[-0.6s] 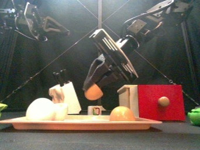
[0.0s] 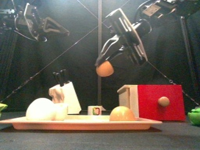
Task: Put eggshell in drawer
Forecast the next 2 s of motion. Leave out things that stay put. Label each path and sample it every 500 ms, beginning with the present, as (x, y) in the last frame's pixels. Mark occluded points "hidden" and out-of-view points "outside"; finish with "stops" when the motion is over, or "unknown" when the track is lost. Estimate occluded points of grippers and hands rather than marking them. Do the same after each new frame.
brown eggshell: (105, 69) (143, 73) (147, 82) hidden hidden
robot's right gripper: (104, 58) (142, 63) (148, 70) stops

